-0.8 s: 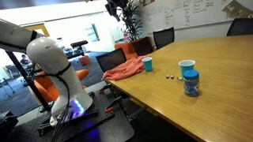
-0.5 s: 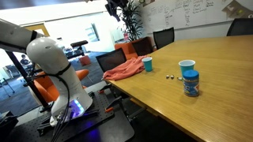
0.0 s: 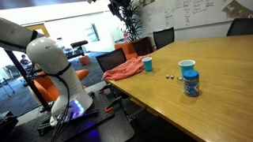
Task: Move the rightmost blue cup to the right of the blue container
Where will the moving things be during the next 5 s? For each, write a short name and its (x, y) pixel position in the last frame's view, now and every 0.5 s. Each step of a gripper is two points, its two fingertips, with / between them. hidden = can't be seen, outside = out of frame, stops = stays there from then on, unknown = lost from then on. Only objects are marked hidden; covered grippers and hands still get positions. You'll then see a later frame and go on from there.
gripper: (132, 15)/(123, 21) (148, 23)/(139, 27) (166, 30)/(157, 33) (173, 44)/(164, 43) (176, 51)/(168, 49) (181, 55)/(173, 53) (184, 56)/(175, 54) (185, 58)/(176, 56) (188, 63)/(178, 61) (184, 66)/(180, 64) (183, 65)/(182, 65)

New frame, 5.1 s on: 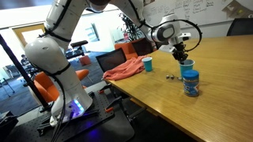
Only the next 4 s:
large blue plastic cup: (187, 69) (187, 60) (177, 55) (167, 62) (165, 71) (169, 80) (173, 88) (176, 93) (176, 93)
gripper: (183, 65)/(182, 65) (184, 56)/(183, 56) (173, 50)/(173, 50) (161, 57)/(161, 57) (161, 66)/(161, 65) (164, 76)/(163, 76) (171, 83)/(170, 82) (174, 87)/(172, 85) (182, 76)/(174, 73)

